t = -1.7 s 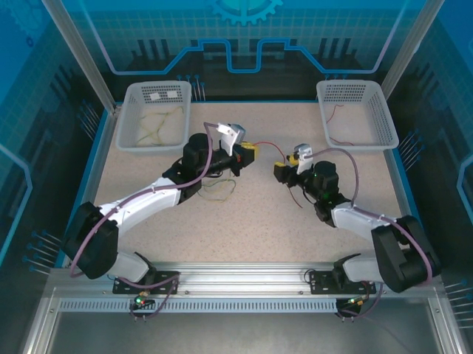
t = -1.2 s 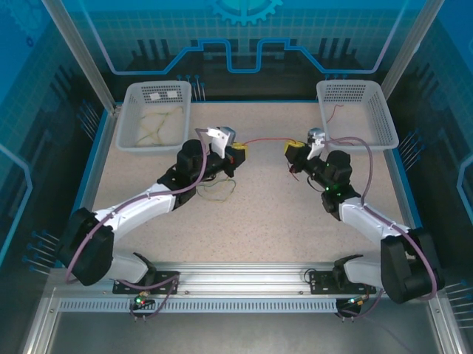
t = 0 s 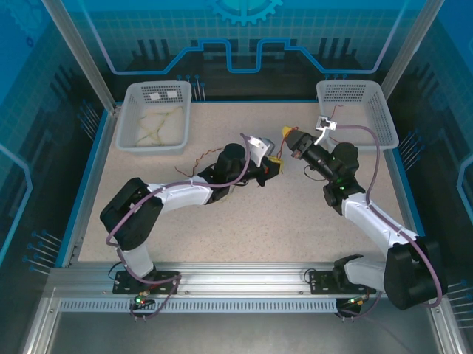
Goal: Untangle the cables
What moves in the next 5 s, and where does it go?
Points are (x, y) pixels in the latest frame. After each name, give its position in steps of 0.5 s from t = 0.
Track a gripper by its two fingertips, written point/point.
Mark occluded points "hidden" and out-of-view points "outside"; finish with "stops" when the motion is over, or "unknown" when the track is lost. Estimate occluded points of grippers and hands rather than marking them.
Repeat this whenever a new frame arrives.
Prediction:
red cable: (288, 142) (291, 141) (293, 140) (317, 131) (341, 122) (358, 116) (348, 118) stops
robot's left gripper: (282, 164)/(283, 164) (275, 160)/(281, 167) (262, 156)/(273, 168) (252, 153)/(264, 168) (250, 155)/(262, 170) (250, 157)/(261, 171) (250, 157)/(261, 171) (250, 158)/(262, 172) (222, 140)/(239, 145) (213, 155)/(232, 156) (220, 156)/(235, 157)
robot's right gripper: (285, 128)/(285, 128) (286, 129)/(286, 129) (309, 129)/(309, 129) (360, 129)/(360, 129) (381, 106)/(381, 107) (378, 98)/(378, 98) (356, 110)/(356, 110) (364, 110)/(371, 123) (301, 123)/(317, 128) (265, 151)/(279, 150) (266, 152)/(280, 152)

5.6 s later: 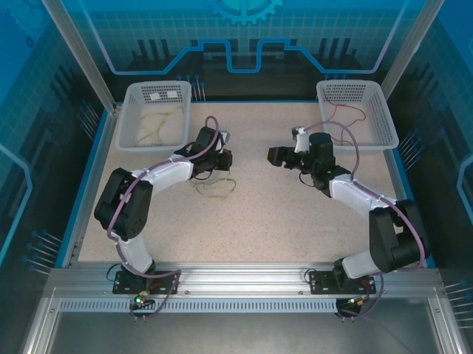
red cable: hidden hidden (233, 154) (236, 154) (236, 155) (236, 155) (236, 155) (235, 153) (231, 151) (227, 149) (224, 147)
yellow-green cable: (214, 181) (228, 182) (242, 182) (240, 184) (240, 185) (240, 185) (241, 184) (241, 181) (240, 175) (239, 168) (239, 163)
robot's left gripper: (228, 160)/(229, 160) (245, 158)/(245, 158) (246, 168)/(247, 168) (248, 168)/(248, 168) (249, 167)/(249, 167) (251, 166)/(251, 166) (254, 168)/(254, 168) (246, 162)/(260, 172) (228, 169)/(247, 184) (236, 166)/(254, 181) (254, 174)/(258, 177)
robot's right gripper: (268, 151)/(282, 151) (270, 153)/(284, 152) (273, 154)/(285, 155) (259, 146)/(264, 149) (250, 154)/(253, 158) (249, 154)/(252, 160) (248, 155)/(249, 158) (249, 155)/(249, 155) (248, 153)/(248, 153) (248, 149)/(248, 149) (243, 145)/(243, 145)

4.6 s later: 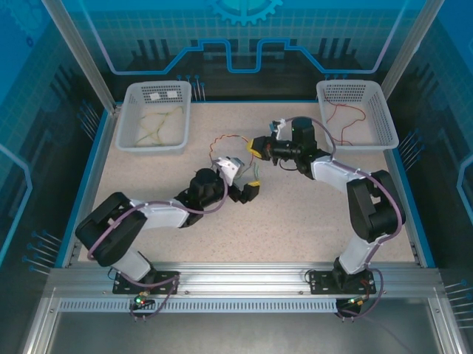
red cable: (225, 148) (223, 147) (241, 140) (250, 138) (252, 138) (249, 138) (245, 135) (250, 128) (269, 127) (288, 152) (303, 176)
yellow-green cable: (239, 167) (239, 161) (255, 158) (264, 156) (267, 156) (264, 156) (259, 153) (253, 148) (246, 144) (245, 156) (256, 179)
robot's left gripper: (241, 166)/(259, 182) (253, 174)/(254, 174) (224, 164)/(224, 164) (221, 167)/(222, 167) (210, 164)/(215, 165) (252, 163)/(267, 177) (259, 153)/(274, 164) (256, 165)/(256, 165) (213, 154)/(214, 154) (184, 147)/(184, 147) (174, 151)/(175, 151)
robot's right gripper: (247, 147)/(247, 147) (244, 146)/(244, 146) (259, 141)/(259, 141) (265, 141)/(265, 141) (282, 138)/(282, 138) (266, 140)/(266, 140) (261, 138)/(261, 138) (267, 136)/(267, 136) (291, 143)/(291, 143) (297, 162)/(297, 162) (300, 163)/(300, 163)

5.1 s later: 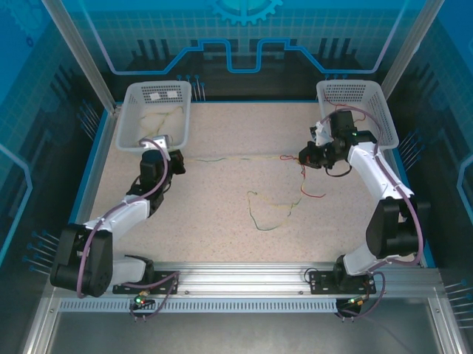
red cable: (303, 175) (279, 162) (279, 157) (284, 155) (285, 154) (283, 154) (284, 155) (270, 145) (267, 137) (268, 136) (272, 139)
yellow-green cable: (256, 179) (238, 150) (239, 151) (246, 154) (248, 161) (248, 167) (248, 168) (242, 165) (243, 161) (244, 160) (247, 161)
robot's left gripper: (176, 151)/(176, 151) (198, 152)/(207, 154) (237, 150)/(251, 161) (251, 156)/(265, 168) (222, 133)/(237, 152) (249, 124)/(256, 149) (252, 145)/(252, 146) (238, 141)/(238, 141) (236, 137)/(237, 138) (237, 135)/(238, 136) (238, 140)/(238, 141)
robot's right gripper: (299, 162)/(299, 162) (286, 153)/(286, 153) (283, 148)/(283, 148) (283, 144)/(283, 144) (282, 147)/(282, 147) (276, 148)/(276, 148) (275, 147)/(277, 145) (303, 136)/(324, 133) (294, 147)/(301, 159) (287, 136)/(290, 146) (285, 137)/(285, 137)

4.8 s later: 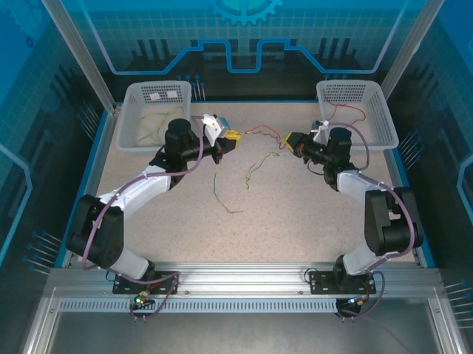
red cable: (269, 136) (277, 142) (287, 149) (306, 161) (324, 173) (340, 160) (354, 130) (360, 122) (359, 126) (357, 127) (367, 128)
yellow-green cable: (245, 161) (251, 162) (254, 162) (246, 159) (238, 156) (241, 156) (250, 159) (251, 163) (251, 169) (256, 171) (257, 169)
robot's left gripper: (240, 136)/(240, 137) (228, 144)/(228, 145) (223, 145)/(223, 145) (203, 142)/(203, 142) (187, 133)/(187, 133) (200, 135)/(200, 135) (207, 144)/(207, 144) (209, 145)/(210, 145) (211, 148)/(211, 148) (215, 150)/(215, 150) (217, 150)/(217, 151)
robot's right gripper: (284, 138)/(284, 138) (303, 137)/(303, 137) (327, 149)/(327, 149) (370, 171)/(370, 171) (385, 176)/(385, 176) (383, 137)/(383, 137) (407, 115)/(407, 115) (425, 115)/(425, 115) (401, 123)/(401, 123) (376, 112)/(379, 119) (373, 102)/(388, 123)

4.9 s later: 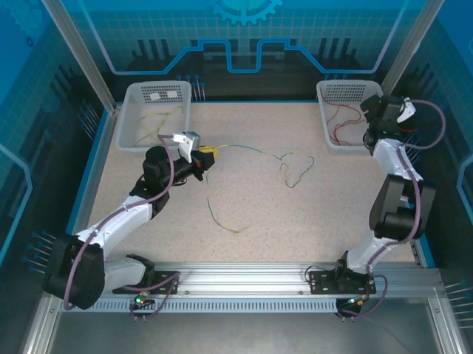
yellow-green cable: (258, 170) (255, 165) (252, 156) (254, 158) (252, 155) (251, 160) (252, 164) (253, 163) (253, 158) (255, 156) (258, 157)
robot's left gripper: (216, 150)/(217, 151) (217, 145)/(217, 146) (220, 129)/(220, 129) (225, 133)/(225, 133) (221, 130)/(221, 131) (236, 138)/(236, 138) (246, 140)/(246, 140) (247, 140)/(248, 141) (253, 146)/(255, 149) stops
robot's right gripper: (373, 104)/(386, 124) (338, 119)/(356, 128) (280, 150)/(299, 137) (279, 152)/(297, 134) (285, 141)/(286, 140) (267, 132)/(267, 132) (251, 135)/(251, 135) (255, 133)/(255, 133) (257, 132)/(258, 132) (255, 134)/(255, 134) (260, 138)/(260, 138)

